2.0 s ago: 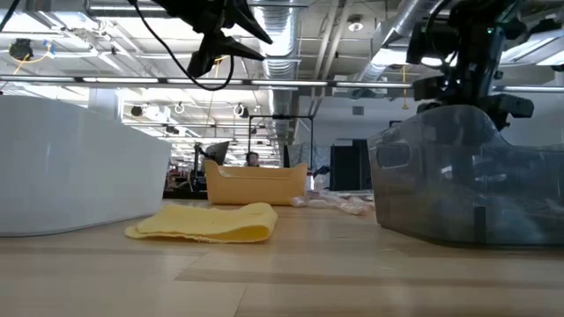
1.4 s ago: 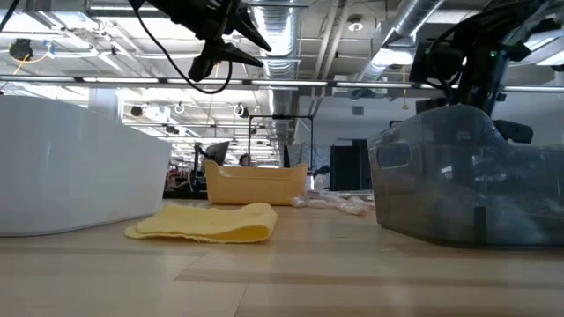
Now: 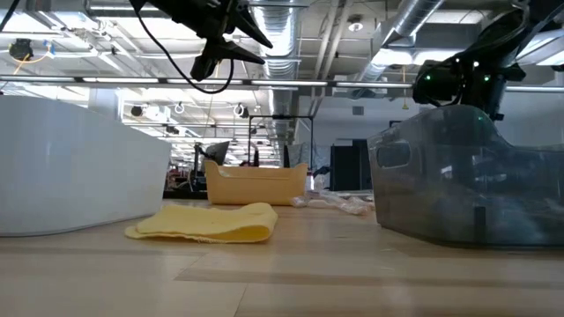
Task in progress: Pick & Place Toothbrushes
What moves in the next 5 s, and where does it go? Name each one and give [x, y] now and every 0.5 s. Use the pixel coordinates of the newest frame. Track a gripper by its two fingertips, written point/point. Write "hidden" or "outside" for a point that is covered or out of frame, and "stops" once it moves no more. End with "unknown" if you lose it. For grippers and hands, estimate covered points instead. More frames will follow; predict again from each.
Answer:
robot's left gripper: [265, 62]/[271, 49] [265, 62]/[271, 49] [265, 62]/[271, 48] [266, 61]/[272, 48] [267, 60]/[273, 46] [268, 59]/[274, 45] [268, 57]/[274, 44] [269, 55]/[275, 42] [270, 52]/[276, 38] stops
robot's right gripper: [459, 198]/[445, 191] [459, 198]/[445, 191] [441, 185]/[433, 179] [389, 147]/[395, 153] [357, 145]/[366, 154] [339, 163]/[348, 171] [323, 152]/[341, 166] [311, 167]/[332, 182] [308, 165]/[328, 180] [307, 176]/[329, 190] [302, 180]/[323, 195]

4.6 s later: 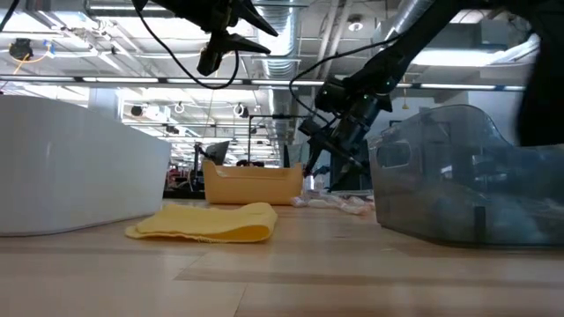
plastic-wrapped toothbrush: [321, 187] [319, 187] [315, 186] [313, 185] [314, 175] [316, 152] [323, 106] [326, 46] [320, 11] [314, 6] [315, 1]
robot's left gripper: [271, 52]/[277, 37] [271, 50]/[277, 36] [271, 50]/[277, 36] [271, 50]/[277, 36] [271, 49]/[277, 34] [271, 49]/[277, 34] [272, 48]/[277, 33] [275, 42]/[280, 27] outside outside outside
robot's right gripper: [304, 178]/[326, 192] [302, 180]/[324, 195] [305, 183]/[317, 191] [310, 186]/[311, 186] [320, 188]/[320, 188] [319, 145]/[319, 145] [326, 104]/[326, 104] [332, 40]/[332, 40] outside outside outside

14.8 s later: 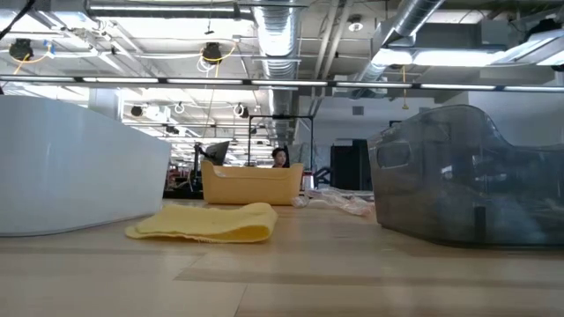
plastic-wrapped toothbrush: hidden hidden hidden [534, 17] [560, 60] hidden hidden hidden [553, 88] hidden hidden

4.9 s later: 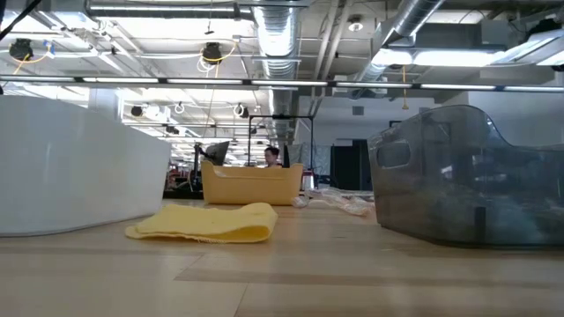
robot's left gripper: outside outside outside outside outside outside outside outside outside [329, 6]/outside [307, 48]/[313, 36]
robot's right gripper: outside outside outside outside outside [506, 37]/[504, 61] outside/[380, 10] outside [362, 13]/[362, 27] [370, 33]/[370, 46] [360, 70]/[361, 83]

